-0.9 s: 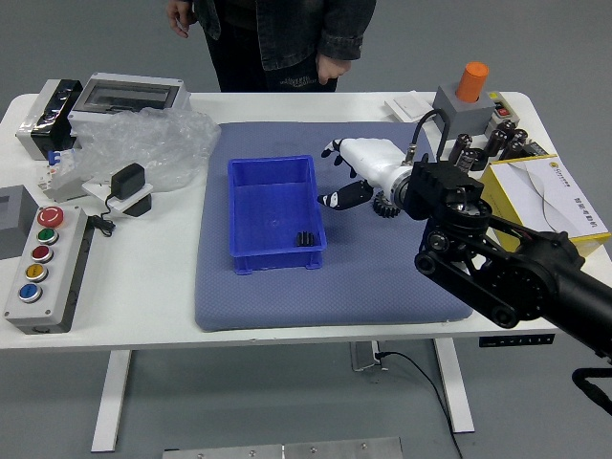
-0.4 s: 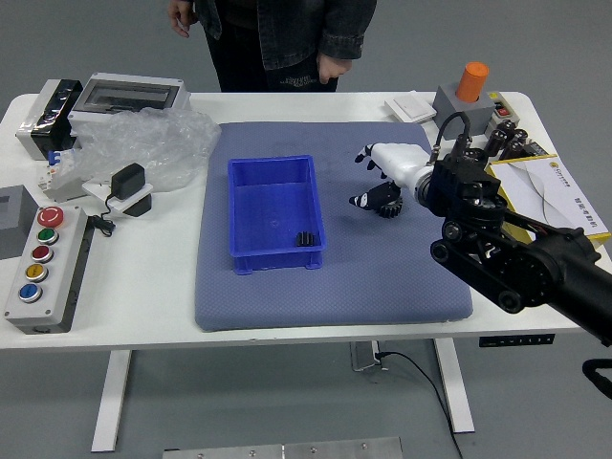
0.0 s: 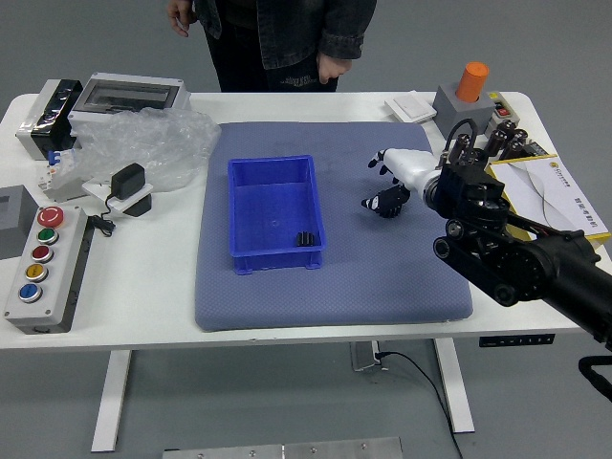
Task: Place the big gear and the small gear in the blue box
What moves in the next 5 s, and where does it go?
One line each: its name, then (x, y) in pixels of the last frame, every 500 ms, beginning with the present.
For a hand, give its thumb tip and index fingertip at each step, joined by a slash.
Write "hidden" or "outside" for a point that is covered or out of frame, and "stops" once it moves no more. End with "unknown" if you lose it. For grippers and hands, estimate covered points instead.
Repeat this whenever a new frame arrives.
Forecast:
big black gear: (386, 204) (386, 204) (386, 204) (386, 204) (385, 202) (386, 190) (380, 163) (335, 143) (283, 165) (273, 198) (265, 223)
white and black robot hand: (362, 203)/(369, 165) (384, 211)/(387, 176) (381, 217)/(385, 186) (378, 220)/(384, 190) (377, 217)/(382, 188) (379, 205)/(383, 175) (372, 179)/(378, 148) (329, 162)/(330, 126) (281, 186)/(276, 147) (273, 209)/(270, 169) (268, 202)/(275, 146)
human hand on the right: (321, 83)/(329, 77) (321, 83)/(329, 77) (321, 83)/(329, 77) (321, 84)/(329, 77) (321, 84)/(329, 77) (321, 84)/(329, 77) (321, 84)/(329, 77) (321, 84)/(329, 77) (323, 83)/(330, 78) (329, 80)/(336, 78) (341, 66)/(349, 76)

